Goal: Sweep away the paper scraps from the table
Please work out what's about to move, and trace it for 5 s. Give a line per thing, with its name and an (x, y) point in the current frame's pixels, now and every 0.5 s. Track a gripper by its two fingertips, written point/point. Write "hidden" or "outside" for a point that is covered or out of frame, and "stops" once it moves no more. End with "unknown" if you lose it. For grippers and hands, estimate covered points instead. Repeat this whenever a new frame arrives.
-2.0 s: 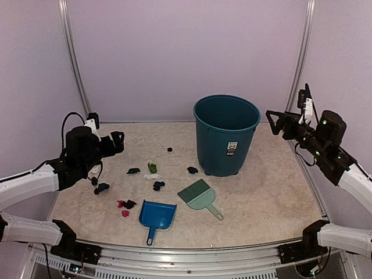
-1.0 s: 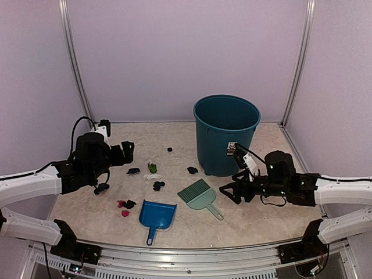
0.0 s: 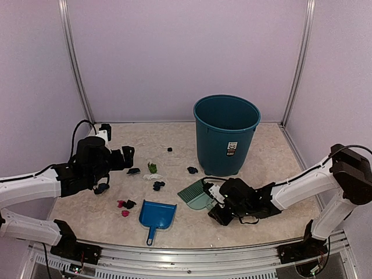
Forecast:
mint green hand brush: (199, 198) (197, 198) (193, 186) (189, 174) (184, 161) (176, 155) (173, 153) (171, 151) (166, 129) (172, 115) (177, 116)
robot's left gripper: (111, 152)/(133, 149) (114, 154)/(136, 152) (117, 154)/(138, 152) (124, 158)/(142, 156) (141, 165)/(153, 162) (155, 168)/(163, 164) (167, 166)/(170, 165) (168, 164)/(169, 163) (162, 143)/(162, 143) (168, 132)/(168, 133) (174, 134)/(174, 134)
robot's right gripper: (209, 215)/(216, 208) (210, 212)/(213, 209) (211, 203)/(214, 200) (209, 192)/(212, 189) (202, 181)/(206, 178) (193, 175)/(196, 172) (187, 175)/(190, 171) (180, 179)/(196, 165) (184, 172)/(197, 156) (204, 160)/(203, 142) (207, 148)/(203, 135)

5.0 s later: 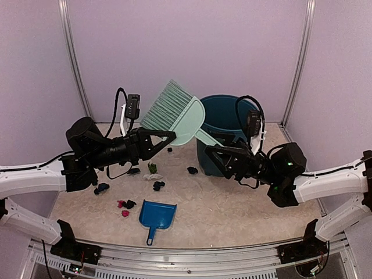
mint green hand brush: (177, 116) (178, 117) (178, 117) (177, 117) (175, 120) (176, 127) (182, 135) (189, 143) (195, 149) (198, 152) (205, 149)
robot's left gripper: (174, 134)/(174, 134) (175, 134)/(175, 135) (176, 134)/(176, 135) (175, 135)/(175, 135) (174, 137)/(174, 137) (162, 147)/(165, 151) (137, 165)/(148, 168) (134, 192)/(154, 198) (140, 228)/(162, 240) (144, 236)/(160, 243) (150, 231)/(161, 236)
robot's right gripper: (207, 148)/(203, 135) (200, 140)/(199, 135) (201, 137)/(201, 134) (201, 137)/(200, 135) (199, 137)/(199, 136) (195, 144)/(195, 143) (200, 149)/(201, 148) (205, 156)/(206, 155) (208, 162)/(209, 161) (210, 164)/(211, 164) (215, 162)/(216, 161)

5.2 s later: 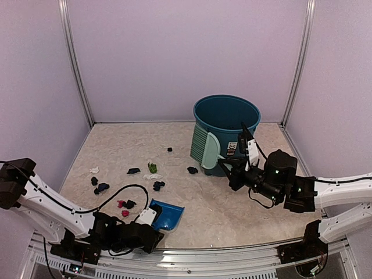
mint green hand brush: (207, 148) (221, 145) (237, 142) (238, 143) (236, 143) (235, 143) (232, 146) (230, 148) (227, 150) (226, 151) (212, 143)
blue dustpan: (163, 217) (183, 217) (199, 211) (203, 208) (203, 208) (203, 207) (203, 207) (203, 207) (203, 206) (202, 205) (186, 181)
robot's left gripper: (154, 231)/(163, 236) (172, 231)/(179, 237) (186, 215)/(193, 222) (175, 202)/(193, 221) (157, 201)/(177, 218) (168, 217)/(183, 232) (174, 214)/(185, 225) (178, 213)/(187, 222) (181, 212)/(187, 219) (184, 214)/(187, 217) (166, 195)/(171, 198)
robot's right gripper: (219, 161)/(220, 160) (233, 158)/(235, 158) (249, 158)/(251, 158) (252, 159)/(253, 158) (249, 158)/(250, 158) (248, 159)/(249, 158) (245, 161)/(247, 160) (244, 162)/(245, 162) (241, 165)/(242, 164) (240, 165)/(241, 164) (227, 155)/(228, 154)

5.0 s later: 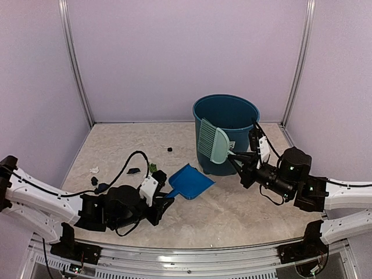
mint green hand brush: (214, 143) (184, 134) (153, 125) (141, 140) (137, 162) (155, 169) (174, 176) (179, 172) (173, 152) (183, 143) (191, 142)
blue dustpan: (189, 183) (151, 167) (119, 155) (110, 150) (111, 150) (113, 150) (118, 153) (123, 156) (129, 160) (144, 173) (149, 196)
teal plastic bin: (225, 134) (225, 134) (225, 134) (225, 134) (225, 134) (225, 134) (225, 134) (225, 134) (225, 134) (227, 131) (233, 125)
green paper scrap: (152, 168) (152, 168) (152, 168) (152, 168) (152, 168) hidden hidden (182, 167) stops
long white paper scrap: (153, 177) (153, 177) (153, 177) (153, 177) (153, 177) hidden hidden hidden (187, 173) stops
flat dark blue paper scrap: (134, 171) hidden (134, 171) (134, 171) hidden hidden hidden hidden (184, 181) stops
crumpled dark blue paper scrap: hidden hidden (159, 185) (159, 185) (159, 185) (160, 186) (168, 194) (167, 195) stops
robot's left gripper: (169, 196)/(173, 200) (128, 183)/(133, 184) (107, 172)/(112, 172) (100, 168)/(105, 167) (102, 168)/(106, 168) (104, 169)/(108, 169) (108, 172)/(113, 172) (112, 174)/(116, 175) (115, 177)/(119, 178) (135, 196)/(140, 198) (132, 207)/(136, 209)
robot's right gripper: (229, 156)/(230, 155) (196, 140)/(197, 139) (163, 128)/(164, 128) (145, 145)/(146, 146) (144, 162)/(145, 163) (164, 168)/(165, 168) (187, 178)/(189, 178) (183, 180)/(184, 179) (182, 156)/(183, 155) (193, 146)/(195, 145) (204, 140)/(205, 139)

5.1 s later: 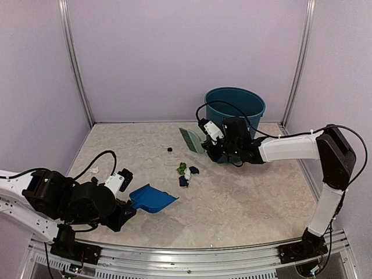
mint green hand brush: (193, 141) (178, 145) (174, 134) (171, 139) (169, 155) (166, 172) (164, 170) (165, 164) (179, 159) (188, 162) (181, 170)
blue dustpan: (150, 200) (148, 209) (145, 210) (150, 214) (154, 211) (157, 209) (158, 209) (160, 209) (162, 210) stops
green paper scrap: (181, 169) (181, 169) (181, 169) (181, 169) (182, 171) (182, 175) (181, 176) (180, 176) (179, 176) (179, 176) (175, 181)
flat dark blue paper scrap: (184, 181) (184, 181) (184, 181) (184, 181) (184, 182) (184, 185) (184, 185) (184, 185) (184, 185) (184, 185) (184, 189)
crumpled dark blue paper scrap: (165, 196) (165, 196) (165, 196) (165, 196) (165, 196) (166, 195) (168, 197) (172, 199) (173, 199) stops
tiny black paper scrap: (170, 149) (170, 149) (170, 149) (170, 149) (167, 164) (164, 181) hidden hidden hidden hidden hidden
robot's left gripper: (131, 210)/(135, 212) (127, 220)/(131, 223) (130, 218)/(135, 220) (136, 221)/(140, 224) (140, 219)/(144, 222) (142, 218)/(146, 220) (143, 219)/(147, 221) (144, 220)/(148, 222) (145, 220)/(149, 223) stops
robot's right gripper: (202, 145)/(203, 145) (193, 149)/(194, 148) (186, 138)/(186, 137) (179, 141)/(180, 140) (178, 155)/(179, 154) (180, 170)/(180, 168) (182, 181)/(182, 180) (183, 161)/(183, 160) (200, 164)/(200, 163) (200, 164)/(201, 163) (192, 173)/(192, 172)

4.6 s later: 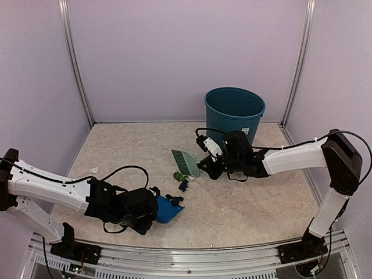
mint green hand brush: (187, 163) (179, 172) (176, 177) (185, 177) (179, 187) (174, 189) (175, 189) (178, 177) (186, 161) (203, 143) (242, 131)
blue dustpan: (163, 210) (164, 209) (165, 209) (166, 209) (167, 209) (168, 207) (168, 205) (173, 194) (176, 183) (180, 175) (188, 166)
green paper scrap: (179, 176) (174, 182) (169, 193) (168, 195) (167, 197) (164, 199) (163, 196) (163, 187) (165, 179) (169, 173) (176, 166)
long white paper scrap: (189, 175) hidden hidden hidden (183, 178) (183, 178) (183, 178) hidden hidden hidden hidden
flat dark blue paper scrap: (184, 185) (184, 190) (183, 197) (184, 199) (181, 202) (177, 204) (177, 202) (178, 194) (180, 185) (184, 178) (194, 170)
crumpled dark blue paper scrap: (174, 199) (175, 199) (175, 202) (175, 203) (174, 205) (171, 207) (171, 206) (173, 197) (175, 189) (180, 183) (188, 175)
robot's left gripper: (146, 220)/(150, 222) (147, 219)/(151, 222) (148, 220)/(152, 222) (149, 220)/(153, 222) (150, 220)/(154, 222) (151, 217)/(155, 220) (153, 215)/(157, 217) (155, 209)/(159, 211) (158, 201)/(163, 203) (163, 195)/(167, 197) (171, 187)/(175, 190)
robot's right gripper: (198, 166)/(199, 165) (191, 174)/(191, 173) (190, 183)/(190, 182) (198, 174)/(199, 173) (193, 191)/(194, 190) (189, 193)/(190, 192) (190, 191)/(191, 190) (192, 183)/(193, 182) (202, 169)/(203, 168) (217, 152)/(218, 151) (253, 143)/(254, 142)

